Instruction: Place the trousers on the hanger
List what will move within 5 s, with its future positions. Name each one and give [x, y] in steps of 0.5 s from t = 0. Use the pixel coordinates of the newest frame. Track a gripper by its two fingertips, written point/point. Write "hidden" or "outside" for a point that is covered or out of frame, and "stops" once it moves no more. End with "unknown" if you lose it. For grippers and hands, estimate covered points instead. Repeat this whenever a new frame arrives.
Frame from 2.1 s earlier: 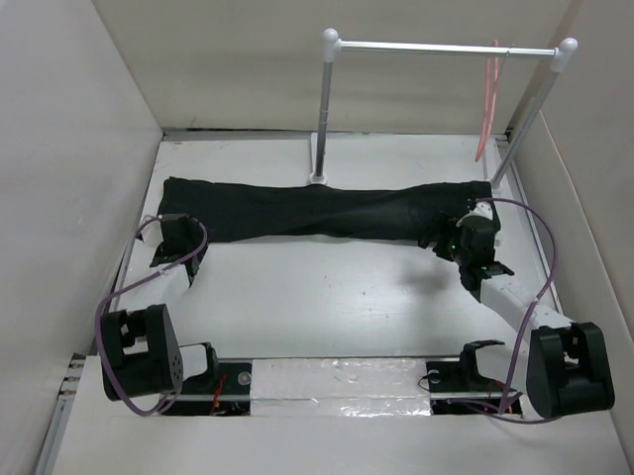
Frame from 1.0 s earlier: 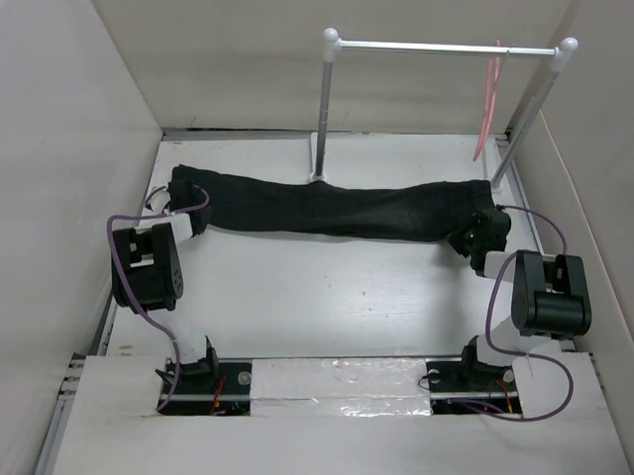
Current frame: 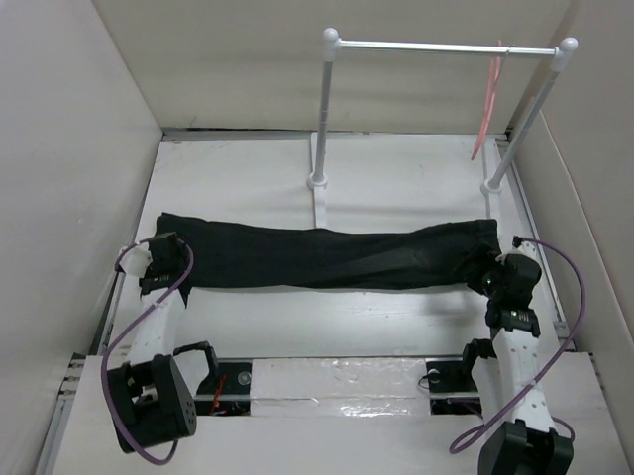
black trousers: [325, 257] [322, 257] [319, 256] [311, 257] [309, 253] [335, 242] [336, 242] [310, 253] [283, 264] stops
robot's left gripper: [176, 274]/[180, 260] [218, 226]/[218, 226] [319, 252]/[319, 252] [320, 270]/[320, 270] [328, 275]/[328, 275] [395, 274]/[395, 274] [307, 232]/[315, 229] [200, 231]/[202, 227] [191, 241]/[195, 236] [281, 247]/[281, 247] [322, 237]/[322, 237]
robot's right gripper: [451, 257]/[473, 272] [482, 261]/[502, 286] [491, 259]/[497, 269] [441, 234]/[444, 234] [396, 185]/[399, 184] [418, 160]/[422, 159] [352, 162]/[355, 161] [239, 215]/[242, 213] [227, 273]/[246, 255] [336, 234]/[336, 234] [492, 105]/[534, 114]

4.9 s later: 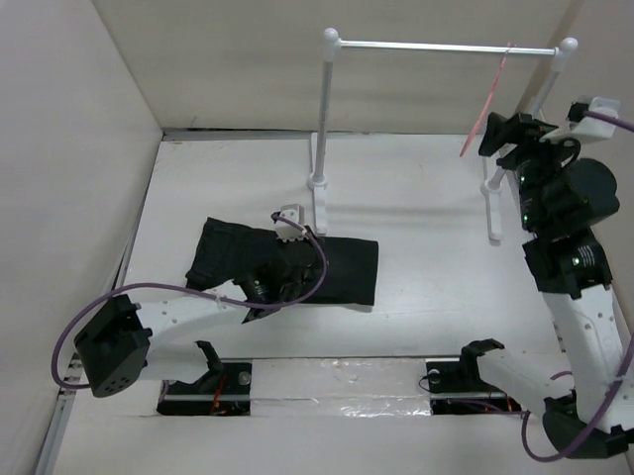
pink hanger: [487, 100] [488, 100] [485, 100] [481, 107] [460, 150] [405, 222] [394, 226] [392, 231] [387, 244] [392, 257] [393, 262]
robot's left gripper: [319, 239]/[320, 239] [321, 238]/[322, 238] [323, 237]/[324, 237] [324, 238]/[328, 239] [326, 238]/[334, 239] [370, 230]/[378, 231] [405, 237]/[415, 237] [417, 233]/[417, 233] [393, 261]/[394, 261] [394, 281]/[394, 281] [393, 288]/[393, 288]
robot's right gripper: [490, 110]/[530, 117] [465, 119]/[492, 124] [485, 119]/[487, 120] [494, 119]/[496, 120] [485, 157]/[487, 158] [424, 238]/[426, 238] [414, 244]/[415, 244] [413, 249]/[414, 249] [400, 266]/[423, 260] [388, 267]/[400, 263] [389, 256]/[389, 256]

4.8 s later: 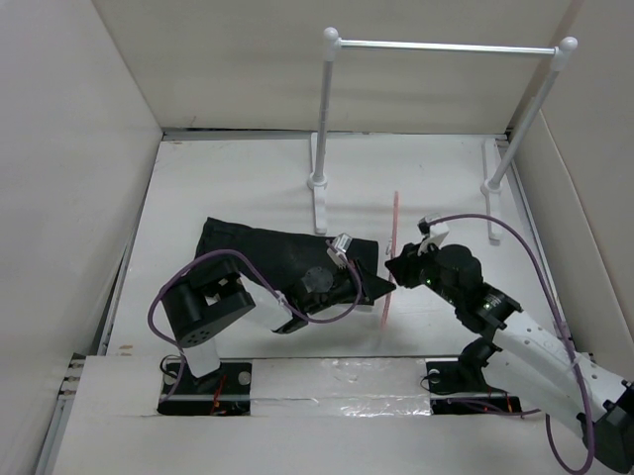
black trousers: [279, 265] [279, 265] [279, 265] [279, 265] [279, 265] [279, 265] [280, 263] [302, 260] [320, 262] [325, 266] [331, 273]
pink hanger: [391, 260] [394, 264] [395, 264] [378, 268] [373, 272] [372, 272] [369, 268] [356, 262] [343, 260] [336, 262] [336, 264]
robot's left gripper: [392, 285]/[393, 285] [393, 292]/[393, 292] [388, 291]/[388, 291] [372, 288]/[372, 288] [367, 286]/[368, 286] [368, 287]/[369, 287] [364, 284]/[364, 284] [356, 276]/[357, 276] [328, 273]/[328, 272] [319, 271]/[319, 271] [333, 274]/[334, 274]
robot's right gripper: [386, 260]/[394, 258] [387, 256]/[392, 255] [388, 265]/[391, 265] [381, 270]/[390, 267] [377, 276]/[382, 275] [368, 275]/[378, 273] [370, 270]/[370, 270] [392, 261]/[392, 261] [423, 259]/[423, 259] [426, 263]/[426, 263] [415, 253]/[426, 251]

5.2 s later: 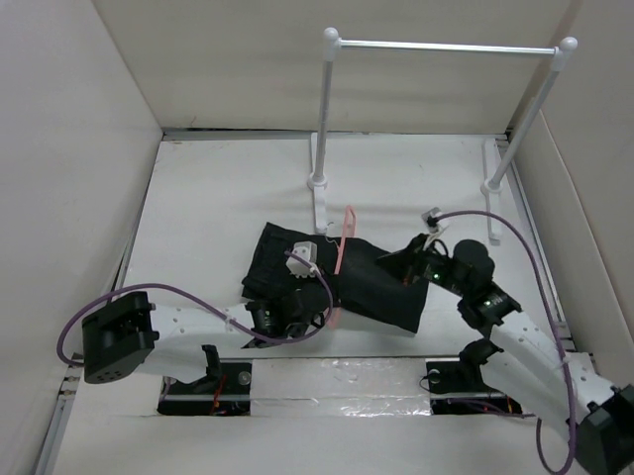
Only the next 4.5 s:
black trousers: [336, 279] [338, 283] [345, 264] [337, 235] [373, 215] [416, 164] [414, 140] [433, 132] [435, 129] [434, 139]
pink hanger: [343, 266] [347, 268] [345, 254] [348, 219] [384, 192] [421, 131] [429, 102] [437, 91] stops
robot's left gripper: [336, 274]/[336, 274] [340, 278]/[340, 278] [342, 279]/[343, 279] [349, 249]/[358, 250] [302, 223]/[309, 223] [316, 241]/[324, 241] [320, 255]/[327, 255] [320, 259]/[327, 259] [318, 260]/[326, 260] [307, 262]/[321, 261]
robot's right gripper: [376, 259]/[377, 258] [340, 267]/[352, 264] [333, 262]/[335, 262] [340, 225]/[341, 225] [377, 187]/[377, 189] [413, 124]/[412, 126] [423, 92]/[422, 95] [432, 80]/[431, 83] [439, 77]/[436, 88] [454, 86]/[457, 103]

